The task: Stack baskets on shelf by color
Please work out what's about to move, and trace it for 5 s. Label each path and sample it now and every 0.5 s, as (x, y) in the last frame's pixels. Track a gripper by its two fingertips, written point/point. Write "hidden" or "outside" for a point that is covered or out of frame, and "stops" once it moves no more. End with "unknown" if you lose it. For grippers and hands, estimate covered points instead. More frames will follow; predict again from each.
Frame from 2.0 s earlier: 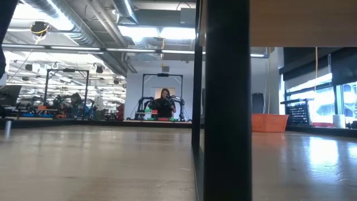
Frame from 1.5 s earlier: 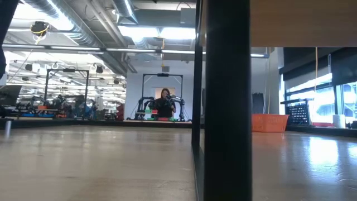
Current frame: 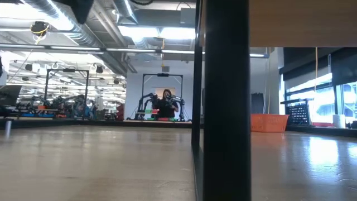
robot's left gripper: (85, 23)/(85, 23) (56, 5)/(56, 5) outside outside outside outside outside outside outside outside outside

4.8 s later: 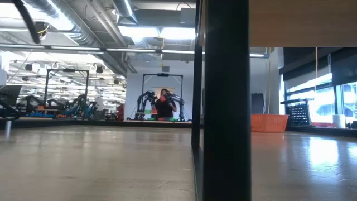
black plastic basket: hidden hidden hidden hidden hidden hidden hidden hidden (49, 91) (104, 76) (137, 80)
robot's left gripper: outside outside outside outside outside outside outside outside (8, 89)/(7, 89) (95, 72)/(95, 72) (139, 76)/(139, 76)

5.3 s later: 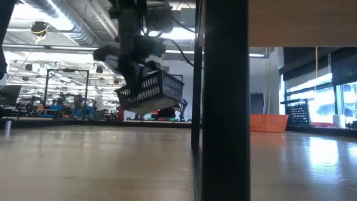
black plastic basket: (150, 93) (152, 109) (154, 119) (156, 121) (156, 121) (156, 121) (156, 121) (156, 121) (156, 121) (157, 120) (162, 113)
robot's left gripper: (136, 95)/(136, 95) (132, 118)/(132, 118) (135, 118)/(132, 118) (139, 100)/(136, 100) (151, 41)/(150, 41) (139, 2)/(139, 0) outside stops
robot's right gripper: outside outside outside outside outside (212, 21)/(212, 21) (193, 59)/(196, 62) (175, 92)/(180, 96) (170, 106)/(175, 109) (171, 112)/(177, 114) (173, 132)/(177, 133)

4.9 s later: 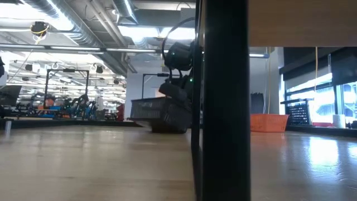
black plastic basket: (162, 115) (161, 107) (189, 52) hidden hidden hidden hidden hidden hidden hidden hidden
robot's right gripper: (173, 131)/(178, 133) (176, 120)/(176, 120) (192, 73)/(192, 73) (239, 17)/(239, 17) outside outside outside outside outside outside outside

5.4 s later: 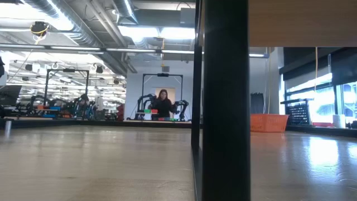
robot's right gripper: outside outside outside outside outside outside outside outside outside outside (243, 29)/(244, 31)

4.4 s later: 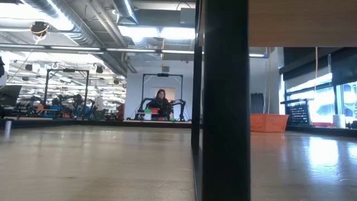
robot's right gripper: outside (243, 16)/(243, 18) (243, 71)/(245, 72) (256, 101)/(258, 101) (248, 106)/(250, 106) (249, 106)/(250, 106) (249, 106)/(255, 107) (252, 119)/(258, 118) (254, 121)/(259, 120) (255, 121)/(260, 120) (258, 118)/(263, 117)

